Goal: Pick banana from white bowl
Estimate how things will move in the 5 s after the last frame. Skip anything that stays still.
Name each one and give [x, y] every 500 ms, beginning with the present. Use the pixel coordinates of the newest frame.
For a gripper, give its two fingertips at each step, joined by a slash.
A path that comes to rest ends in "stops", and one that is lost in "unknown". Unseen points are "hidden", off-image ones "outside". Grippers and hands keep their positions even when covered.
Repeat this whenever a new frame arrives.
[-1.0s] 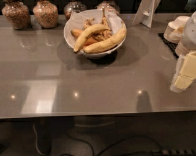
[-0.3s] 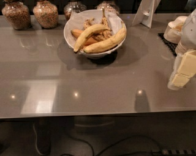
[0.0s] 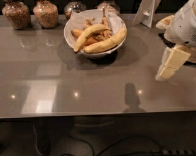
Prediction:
robot gripper: [160, 79]/[157, 26] [140, 63]/[137, 12] [121, 46]/[118, 0] [118, 43]/[115, 0] [109, 36]/[106, 0] [101, 31]/[97, 2] [99, 33]/[93, 8] [97, 35]/[91, 13] [96, 37]/[90, 16] [95, 38]/[90, 18] [94, 38]/[90, 22]

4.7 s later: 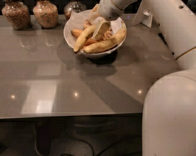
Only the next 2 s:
robot gripper: [95, 39]/[90, 19] [93, 37]/[89, 23] [93, 37]/[89, 25] [93, 36]/[89, 25] [95, 33]/[91, 22]

